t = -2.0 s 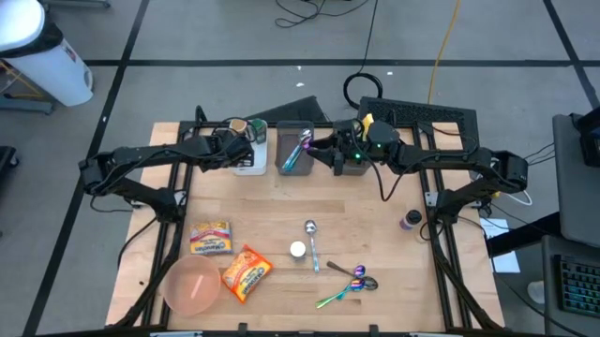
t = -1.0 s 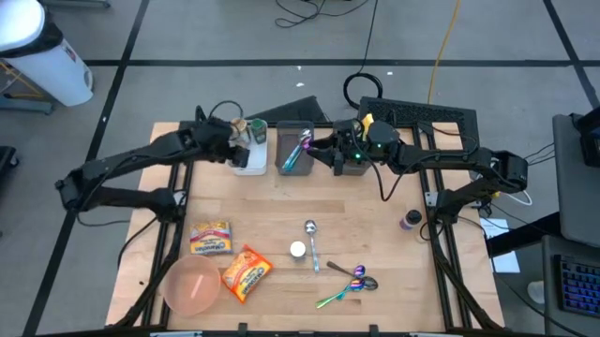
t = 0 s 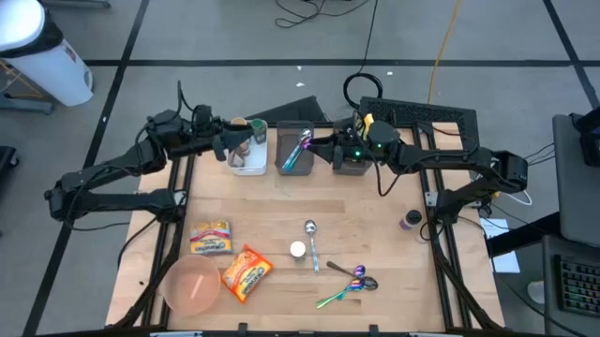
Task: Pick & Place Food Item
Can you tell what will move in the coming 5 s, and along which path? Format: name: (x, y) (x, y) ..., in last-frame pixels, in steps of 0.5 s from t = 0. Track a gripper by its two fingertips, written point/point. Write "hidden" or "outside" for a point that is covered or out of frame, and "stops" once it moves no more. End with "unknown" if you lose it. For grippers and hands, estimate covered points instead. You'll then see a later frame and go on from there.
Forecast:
robot's left gripper: (253, 127)/(254, 132) (253, 127)/(254, 131) (253, 127)/(254, 131) (253, 127)/(254, 131) (253, 127)/(254, 131) (251, 118)/(251, 123) (245, 162)/(240, 169) (238, 207)/(235, 213) (243, 230)/(241, 238) (248, 236)/(247, 244) (247, 245)/(246, 253)
robot's right gripper: (307, 146)/(309, 141) (307, 146)/(309, 142) (307, 152)/(308, 147) (307, 152)/(308, 147) (306, 154)/(307, 147) (305, 149)/(307, 141) (305, 153)/(306, 145) (303, 166)/(304, 157) (302, 176)/(302, 166) (305, 177)/(303, 167) (309, 170)/(305, 161)

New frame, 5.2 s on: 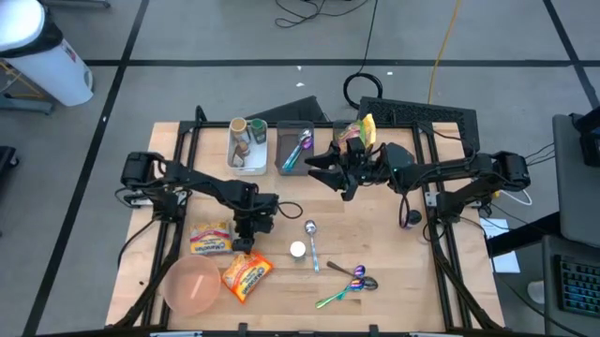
orange ramen packet: (247, 273) (247, 273) (247, 272) (247, 262) (256, 231) (267, 206) (276, 192) (288, 190) (292, 191) (289, 195) (290, 190)
robot's left gripper: (247, 249)/(245, 256) (246, 253)/(244, 259) (245, 254)/(245, 255) (241, 246)/(241, 246) (246, 222)/(246, 222) (263, 192)/(263, 192) (272, 183)/(272, 183) (285, 182)/(285, 182) (286, 182)/(286, 182) (286, 182)/(286, 182) (287, 175)/(288, 179)
robot's right gripper: (308, 170)/(305, 161) (307, 172)/(304, 162) (307, 173)/(304, 163) (306, 171)/(304, 161) (300, 177)/(300, 164) (302, 174)/(304, 162) (292, 182)/(293, 170) (290, 187)/(291, 175) (289, 189)/(290, 180) (292, 184)/(292, 184) (292, 184)/(292, 184)

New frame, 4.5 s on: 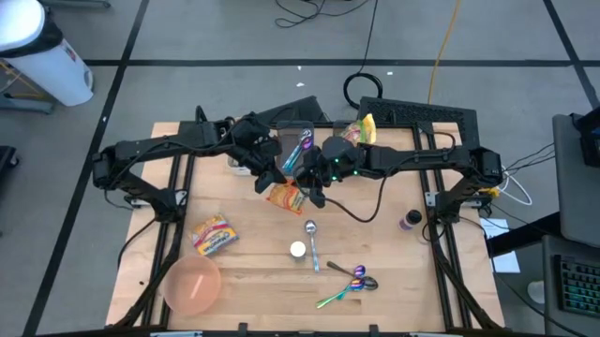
orange ramen packet: (289, 195) (290, 190) (290, 184) (291, 161) (299, 120) (332, 111) (341, 121) (348, 130) (347, 134) (346, 136) (345, 138)
robot's left gripper: (286, 182)/(286, 182) (287, 175)/(288, 179) (287, 154)/(289, 162) (265, 113)/(269, 120) (238, 93)/(243, 102) (233, 107)/(239, 116) (228, 112)/(233, 122) stops
robot's right gripper: (292, 184)/(292, 184) (292, 184)/(292, 184) (292, 179)/(292, 179) (294, 152)/(294, 152) (304, 111)/(304, 111) (329, 102)/(329, 102) (341, 109)/(341, 109) (347, 118)/(347, 118) (347, 122)/(347, 122) (351, 119)/(351, 119) (347, 123)/(347, 123)

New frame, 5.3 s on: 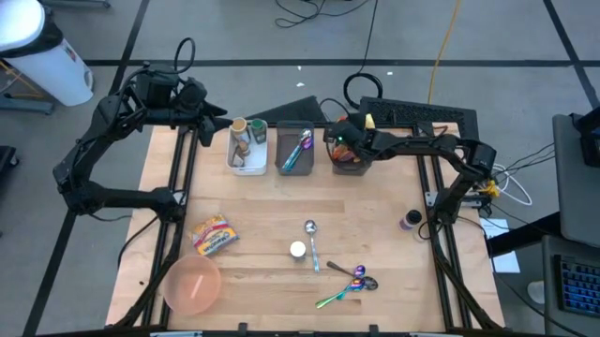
robot's left gripper: (228, 112)/(234, 121) (228, 112)/(234, 121) (228, 113)/(234, 121) (226, 116)/(232, 125) (226, 116)/(232, 126) (217, 143)/(222, 152) (209, 172)/(216, 177) (255, 192)/(259, 198) (272, 219)/(277, 226) (276, 222)/(281, 230) (276, 222)/(281, 229)
robot's right gripper: (343, 128)/(343, 128) (342, 129)/(342, 129) (336, 127)/(341, 127) (333, 118)/(344, 116) (313, 116)/(321, 113) (296, 135)/(299, 128) (293, 180)/(291, 171) (306, 228)/(305, 219) (310, 224)/(316, 216) (308, 235)/(316, 228) (305, 245)/(313, 238)

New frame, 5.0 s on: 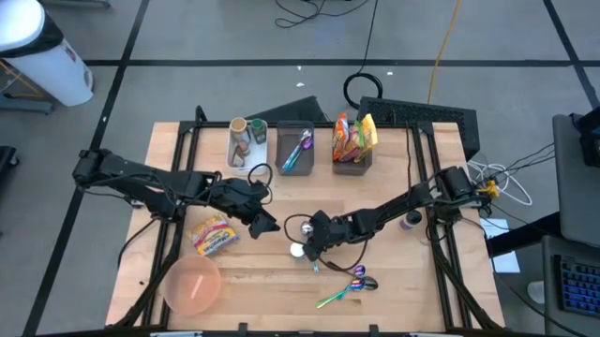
silver spoon: (310, 245) (310, 245) (314, 242) (312, 214) (308, 194) (303, 179) (299, 167) (299, 167) (296, 166) (280, 156) (254, 146)
robot's left gripper: (276, 222)/(281, 229) (276, 223)/(281, 229) (275, 226)/(280, 233) (277, 221)/(281, 229) (292, 203)/(295, 210) (297, 180)/(299, 187) (306, 184)/(307, 190) (308, 182)/(309, 184) (308, 184)/(308, 185) (299, 180)/(299, 181) (251, 141)/(252, 143)
robot's right gripper: (305, 245)/(313, 238) (309, 239)/(314, 234) (311, 234)/(311, 234) (305, 213)/(305, 213) (299, 173)/(299, 173) (297, 161)/(297, 161) (296, 161)/(296, 161) (296, 162)/(296, 162) (295, 162)/(296, 161) (298, 155)/(299, 150) (301, 144)/(299, 144)

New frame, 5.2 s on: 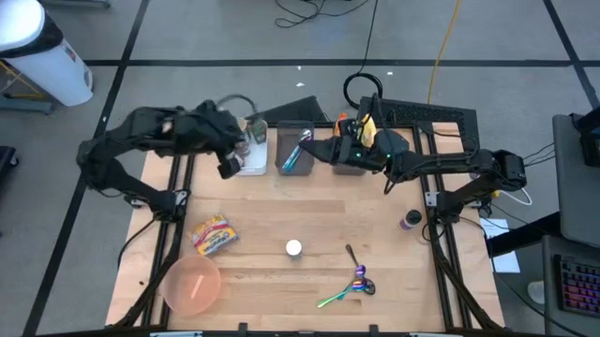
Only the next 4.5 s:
silver spoon: (241, 142) (255, 146) (269, 149) (281, 149) (286, 147) (287, 143) stops
robot's left gripper: (244, 137)/(245, 139) (258, 138)/(258, 140) (260, 134)/(260, 136) (268, 130)/(267, 132) (269, 128)/(268, 129) (276, 123)/(275, 125) (278, 123)/(277, 124) stops
robot's right gripper: (302, 141)/(300, 143) (299, 144)/(297, 150) (311, 138)/(306, 147) (307, 147)/(303, 155) (305, 150)/(302, 158) (306, 151)/(302, 159) (306, 152)/(303, 158) (305, 155)/(304, 156) stops

